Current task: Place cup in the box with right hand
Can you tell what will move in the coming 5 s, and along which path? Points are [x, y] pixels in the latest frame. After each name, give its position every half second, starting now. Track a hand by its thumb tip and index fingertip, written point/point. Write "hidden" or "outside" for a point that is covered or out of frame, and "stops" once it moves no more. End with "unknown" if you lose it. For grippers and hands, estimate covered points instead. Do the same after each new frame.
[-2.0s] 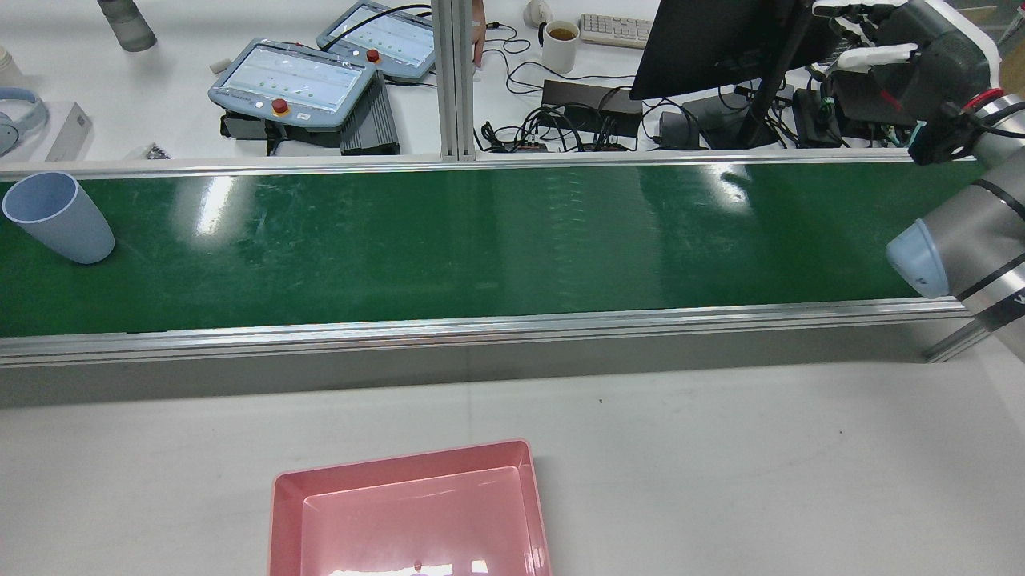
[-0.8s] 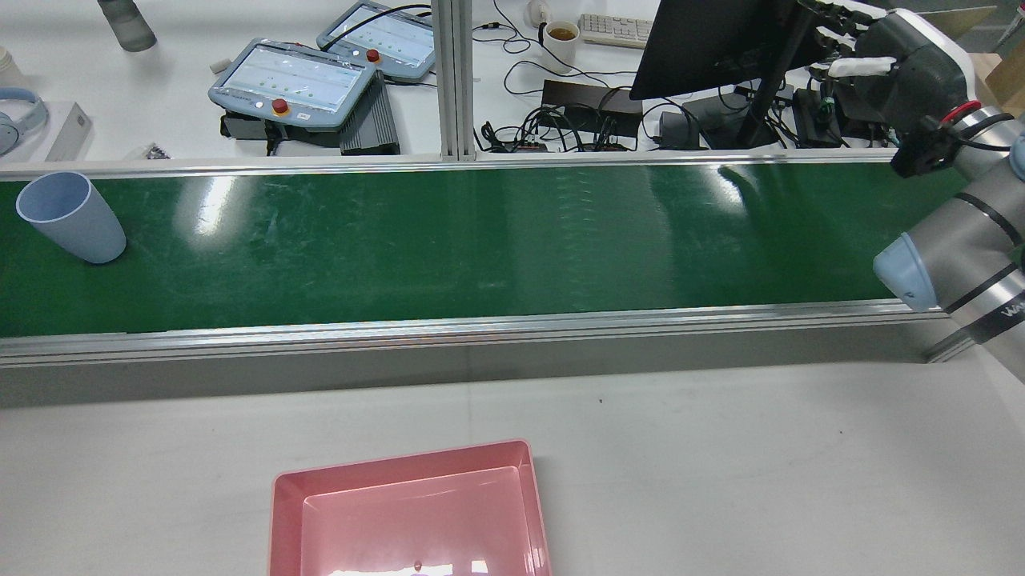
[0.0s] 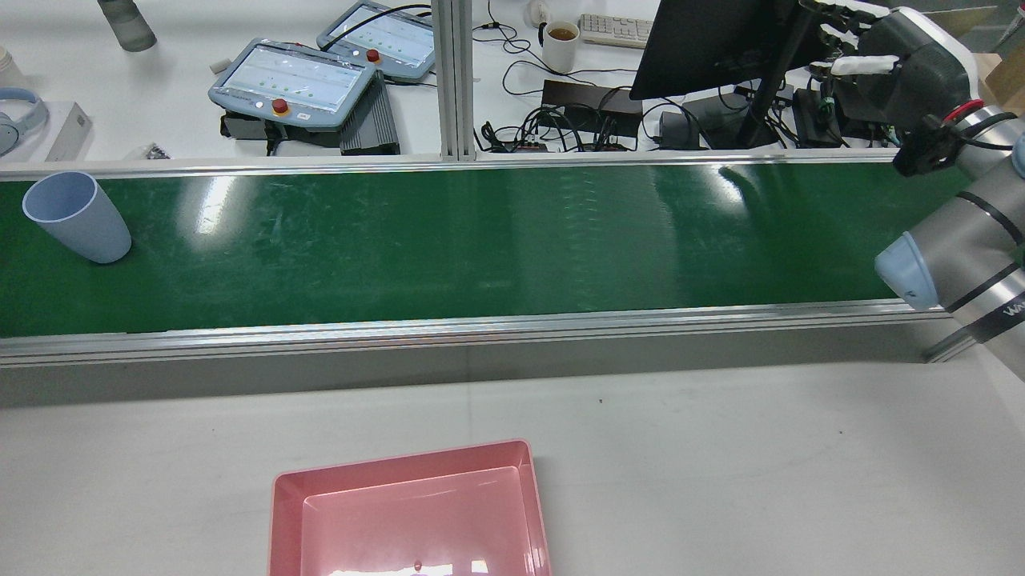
light blue plastic cup: [77, 216] [84, 216] [86, 216] [93, 216] [98, 215] [103, 215] [105, 214] [110, 214] [114, 214] [119, 214] [123, 214]
human hand on the left: outside [494, 37]/[483, 45] [536, 20]/[529, 26] [541, 14]/[533, 22] [544, 14]/[533, 22] [546, 13]/[533, 21] [545, 13]/[532, 21] [551, 11]/[538, 19] [551, 11]/[538, 19] outside outside

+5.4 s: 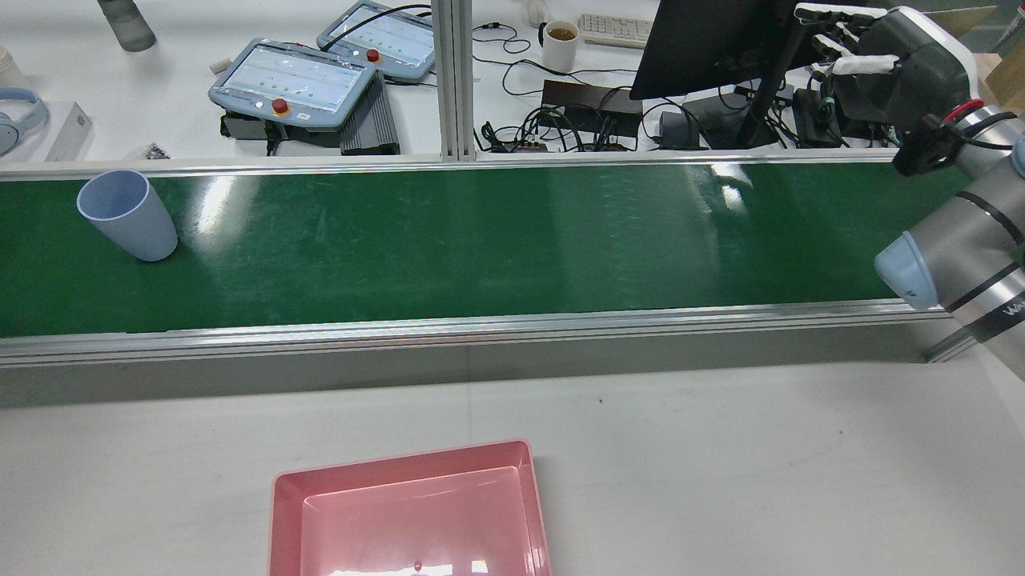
light blue plastic cup: [126, 214] [132, 214] [137, 214] [141, 214] [145, 214] [153, 214] [157, 214] [161, 214] [166, 213] stops
white mug with black handle: [559, 46] [559, 46] [570, 32] [602, 2] hidden hidden hidden hidden hidden hidden hidden

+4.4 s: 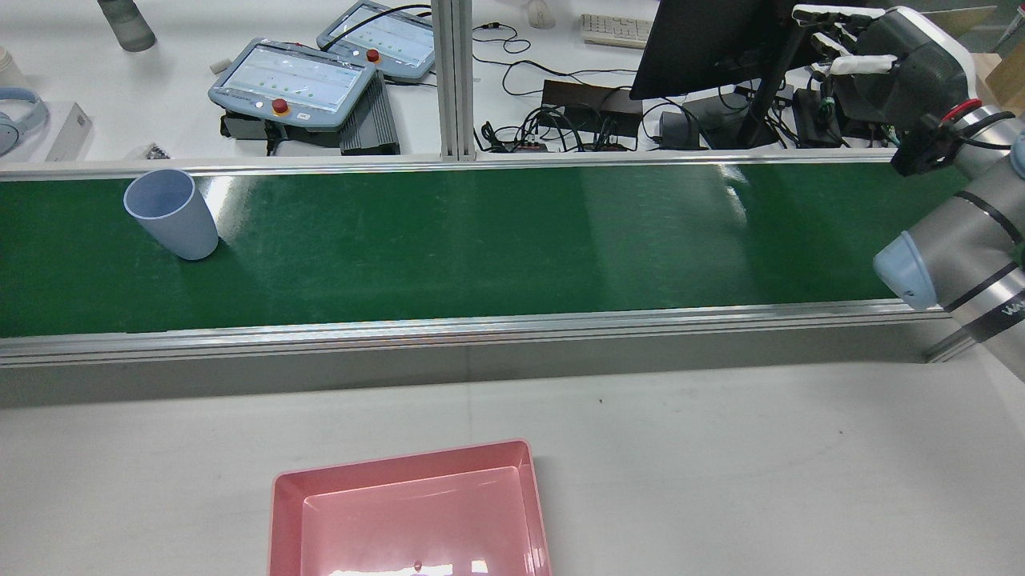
light blue plastic cup: [171, 213] [174, 213] [177, 213] [182, 213] [188, 213] [193, 213] [196, 213] [201, 213] [205, 213] [211, 212] [216, 211]

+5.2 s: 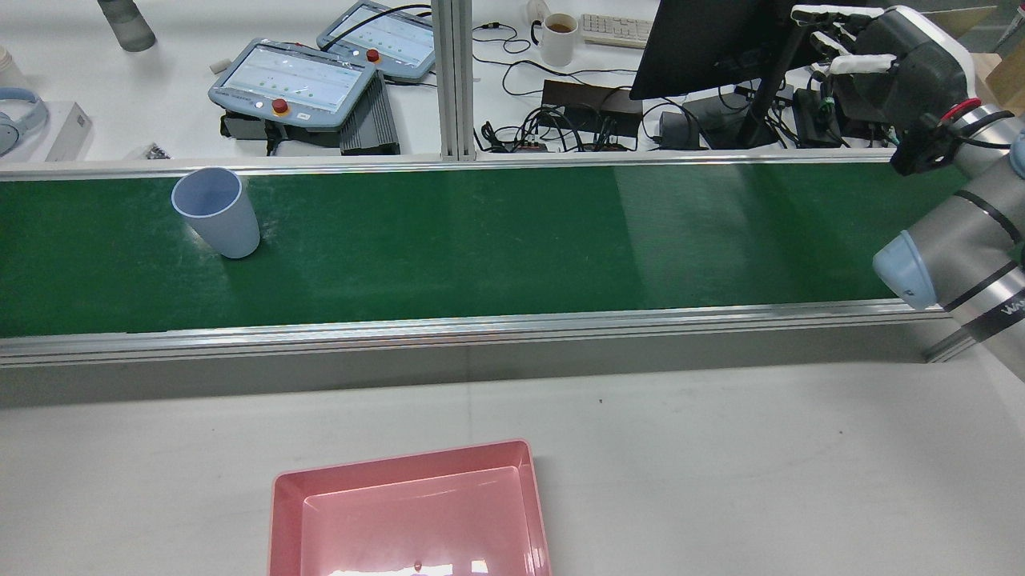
light blue plastic cup: [216, 211] [221, 211] [223, 211] [231, 211] [232, 211] [238, 211] [243, 211] [249, 211] [253, 211] [257, 211] [263, 211]

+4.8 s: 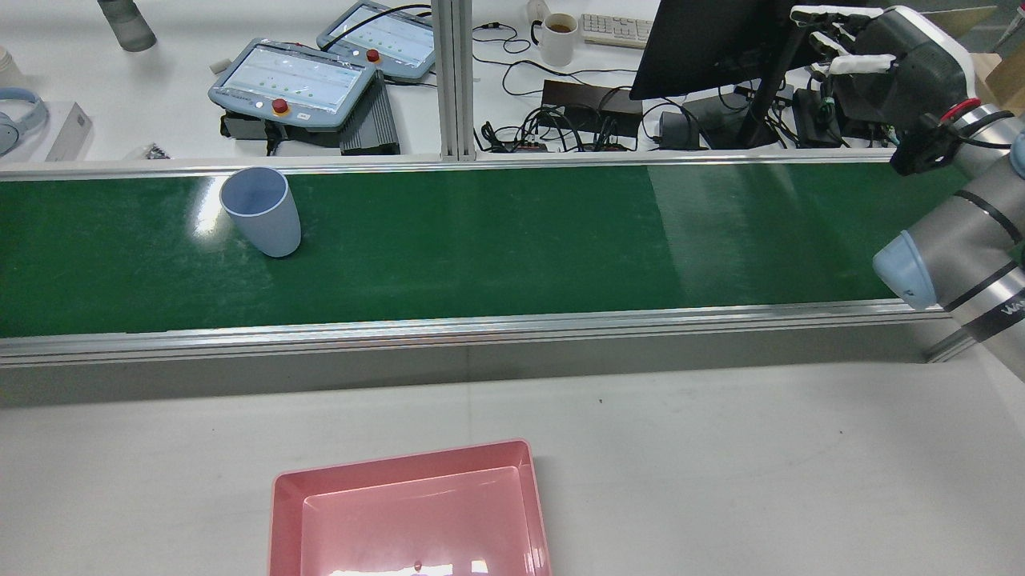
light blue plastic cup: [261, 211] [266, 211] [270, 210] [274, 210] [279, 210] [282, 210] [287, 210] [291, 210] [295, 210] [299, 210] [304, 210]
right robot hand: [807, 67]/[791, 14] [807, 67]/[791, 14] [807, 67]/[791, 14] [807, 67]/[791, 14] [807, 67]/[791, 14] [808, 67]/[791, 13] [811, 66]/[793, 9] [817, 64]/[800, 3] [825, 61]/[808, 0] [832, 58]/[815, 0] [839, 54]/[823, 0]

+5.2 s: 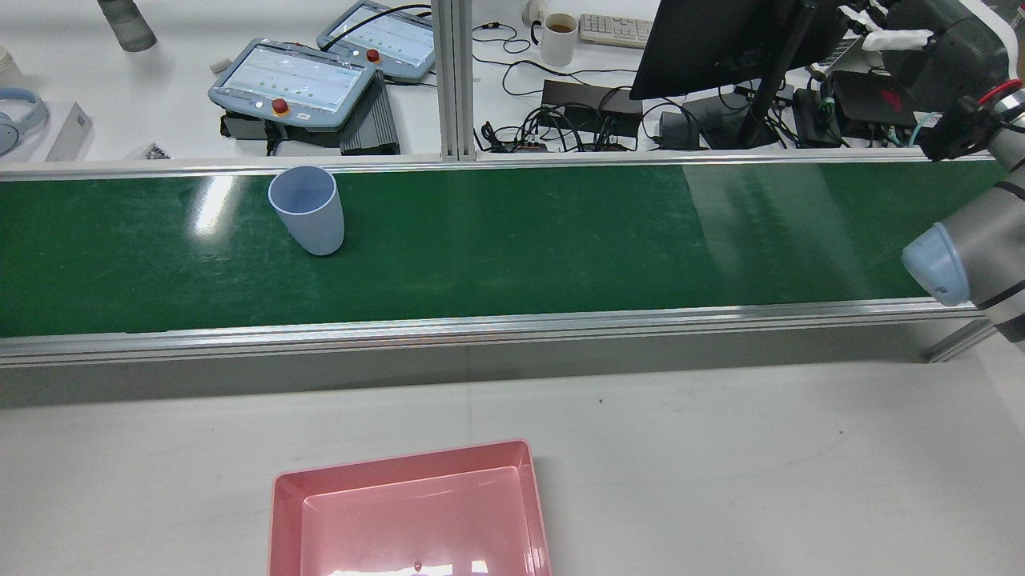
light blue plastic cup: [306, 210] [311, 210] [316, 210] [319, 210] [325, 208] [328, 208] [334, 208] [340, 208] [344, 208] stops
right robot hand: [842, 53]/[826, 0] [846, 53]/[830, 0] [847, 54]/[831, 0] [847, 53]/[831, 0] [846, 56]/[831, 2] [849, 59]/[833, 3] [846, 59]/[831, 3] [845, 59]/[830, 3] [847, 57]/[832, 2] [869, 20]/[857, 0] [918, 10]/[907, 0]

